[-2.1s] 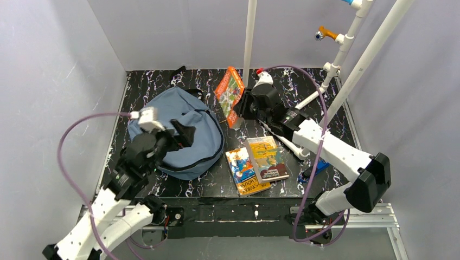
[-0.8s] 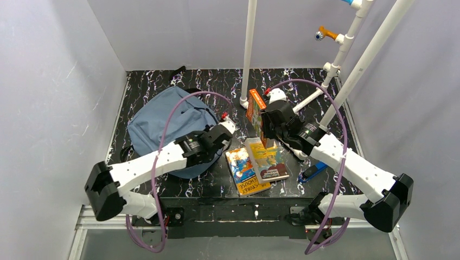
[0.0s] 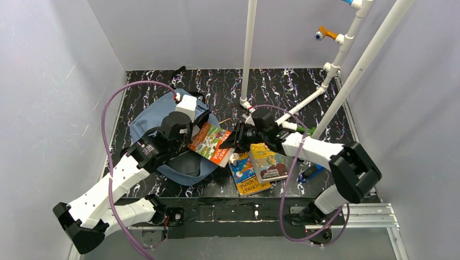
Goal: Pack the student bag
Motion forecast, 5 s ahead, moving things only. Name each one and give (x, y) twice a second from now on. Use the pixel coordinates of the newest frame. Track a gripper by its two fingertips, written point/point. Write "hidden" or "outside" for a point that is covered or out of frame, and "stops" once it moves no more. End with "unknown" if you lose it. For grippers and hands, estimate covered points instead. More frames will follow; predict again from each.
orange and green book: (211, 144) (203, 139) (196, 138) (189, 137) (188, 138) hidden hidden hidden hidden hidden hidden
robot's left gripper: (188, 125)/(188, 125) (188, 121)/(188, 121) (191, 119)/(191, 119) (187, 120)/(187, 120) (185, 120)/(185, 120) (186, 120)/(186, 120) (186, 128)/(186, 128) (192, 132)/(210, 137) (234, 137)/(250, 138) (243, 144)/(254, 140) (252, 142)/(255, 141)
robot's right gripper: (219, 147)/(223, 150) (208, 139)/(210, 144) (194, 138)/(196, 143) (182, 131)/(187, 137) (191, 145)/(202, 151) (183, 143)/(184, 144) (196, 150)/(208, 150) (241, 152)/(260, 144) (256, 164)/(275, 157) (258, 170)/(272, 166) (257, 170)/(270, 166)

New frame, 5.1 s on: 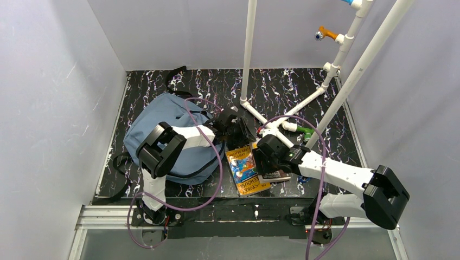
yellow and maroon book: (270, 160) (241, 148) (215, 142) (214, 147) (218, 149) (219, 148) (219, 141) (220, 138) (220, 138) (219, 139) (217, 128)
robot's left gripper: (251, 142)/(255, 141) (251, 137)/(254, 136) (224, 122)/(227, 121) (191, 131)/(194, 130) (199, 132)/(201, 133) (204, 130)/(207, 131) (193, 125)/(211, 125) (211, 137)/(221, 140) (212, 134)/(217, 137) (208, 134)/(214, 135) (204, 134)/(214, 135)
robot's right gripper: (257, 170)/(270, 166) (255, 168)/(270, 163) (241, 159)/(259, 153) (226, 149)/(239, 147) (219, 154)/(224, 148) (221, 155)/(221, 153) (222, 148)/(222, 148) (223, 143)/(222, 142) stops

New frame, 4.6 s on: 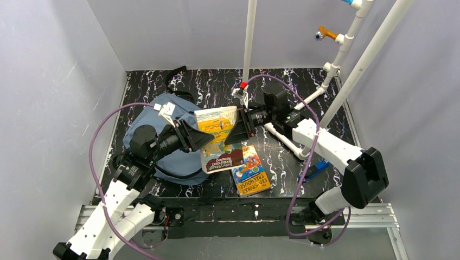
yellow and maroon book: (219, 139) (217, 127) (217, 119) (217, 123) (212, 125) (187, 106) (183, 104) (188, 102) (207, 100) (240, 117) (249, 125)
robot's left gripper: (207, 134)/(213, 135) (205, 139)/(214, 138) (207, 142)/(212, 141) (210, 135)/(213, 134) (208, 129)/(210, 129) (189, 111)/(190, 110) (186, 111)/(187, 110) (187, 120)/(194, 115) (178, 141)/(197, 138) (211, 145)/(228, 159) (204, 140)/(219, 153)
robot's right gripper: (224, 143)/(224, 141) (220, 132)/(220, 131) (220, 122)/(219, 122) (221, 128)/(220, 128) (216, 129)/(218, 128) (199, 121)/(197, 131) (202, 110)/(196, 117) (203, 110)/(201, 113) (223, 112)/(227, 113) (258, 127)/(263, 126) (259, 133)/(265, 132)

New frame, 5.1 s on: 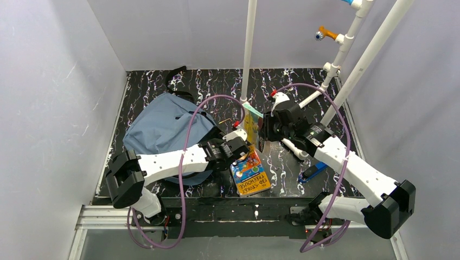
yellow and maroon book: (252, 127) (252, 130) (231, 138) (212, 146) (204, 144) (208, 136) (203, 136) (195, 140) hidden hidden hidden
robot's left gripper: (204, 140)/(219, 153) (206, 146)/(209, 149) (193, 132)/(193, 132) (194, 128)/(194, 128) (192, 126)/(192, 126) (192, 127)/(192, 127) (197, 126)/(197, 126) (196, 127)/(196, 127) (194, 128)/(194, 128) (192, 131)/(192, 131) (179, 128)/(190, 132)
robot's right gripper: (259, 133)/(265, 132) (260, 136)/(265, 135) (241, 139)/(245, 139) (218, 147)/(220, 149) (212, 141)/(213, 146) (221, 132)/(221, 136) (198, 132)/(200, 135) (197, 142)/(206, 146) (183, 145)/(188, 147) (211, 151)/(226, 146) (242, 169)/(260, 162)

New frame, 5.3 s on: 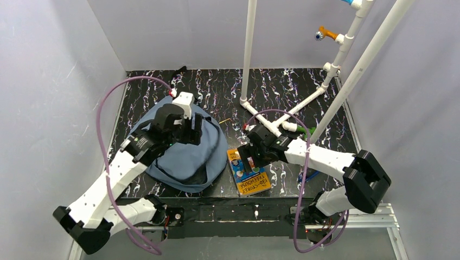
orange and blue Treehouse book: (248, 171) (248, 171) (249, 171) (249, 170) (250, 168) (250, 164) (248, 161) (249, 160) (249, 158) (250, 151) (250, 145)
robot's left gripper: (186, 128)/(201, 132) (232, 170)/(242, 171) (234, 178)/(240, 176) (235, 179)/(242, 176) (237, 173)/(237, 173) (239, 163)/(239, 163) (238, 160)/(238, 160) (239, 160)/(239, 160) (239, 159)/(239, 159) (228, 148)/(240, 145) (210, 145)/(225, 137)
robot's right gripper: (245, 170)/(263, 163) (252, 170)/(271, 165) (251, 174)/(268, 170) (251, 174)/(265, 171) (252, 173)/(265, 171) (249, 171)/(266, 164) (240, 185)/(254, 169) (237, 183)/(252, 167) (242, 172)/(249, 167) (252, 163)/(255, 161) (256, 139)/(259, 137)

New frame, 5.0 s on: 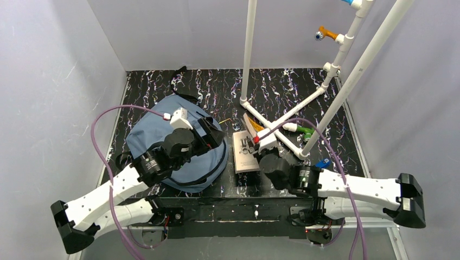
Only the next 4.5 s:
orange and blue Treehouse book: (250, 145) (242, 140) (235, 139) (230, 143) (229, 143) (229, 141) (226, 139) (217, 133) (212, 127) (213, 129)
robot's left gripper: (208, 140)/(224, 134) (220, 153)/(231, 141) (222, 143)/(228, 130) (223, 144)/(228, 130) (223, 144)/(228, 131) (224, 138)/(225, 136) (219, 139)/(220, 138) (208, 132)/(209, 131) (203, 128)/(204, 128) (208, 131)/(210, 131)
robot's right gripper: (257, 147)/(260, 146) (249, 137)/(252, 135) (240, 143)/(243, 141) (234, 148)/(237, 146) (234, 150)/(236, 147) (234, 151)/(237, 147) (229, 166)/(241, 146) (220, 166)/(232, 152) (220, 134)/(229, 134) (229, 137)/(233, 133)

